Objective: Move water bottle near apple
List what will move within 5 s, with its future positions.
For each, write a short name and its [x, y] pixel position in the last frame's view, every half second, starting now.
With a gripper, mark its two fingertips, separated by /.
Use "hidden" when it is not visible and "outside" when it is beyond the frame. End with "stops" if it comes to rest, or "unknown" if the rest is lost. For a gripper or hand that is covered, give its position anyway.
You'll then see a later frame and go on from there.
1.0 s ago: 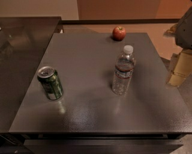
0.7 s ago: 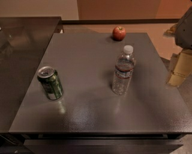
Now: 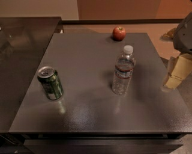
clear plastic water bottle: [124, 72] [124, 72] [124, 72] [124, 72] [124, 72] [124, 72] [124, 72] [124, 68] [130, 56] [136, 46] [139, 40]
robot gripper: [165, 90]/[160, 38] [156, 91]/[153, 40] [148, 91]/[147, 42] [140, 91]/[141, 44] [133, 90]/[135, 45] [127, 87]/[130, 49] [119, 82]/[124, 59] [119, 75]/[124, 58] [123, 62]/[129, 48] [130, 50]/[136, 38] [133, 43]/[138, 32]

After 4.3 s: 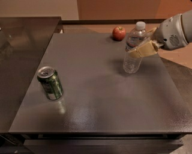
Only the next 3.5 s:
clear plastic water bottle: [135, 49] [138, 42] [142, 35] [143, 29] [140, 27] [137, 27] [136, 27] [135, 28]
robot gripper: [128, 53]/[135, 40] [132, 45]/[137, 34] [135, 38]/[140, 28] [137, 31]/[141, 23] [134, 29]/[138, 20] [132, 28]/[135, 20] [130, 28]/[133, 20] [129, 29]/[132, 21]

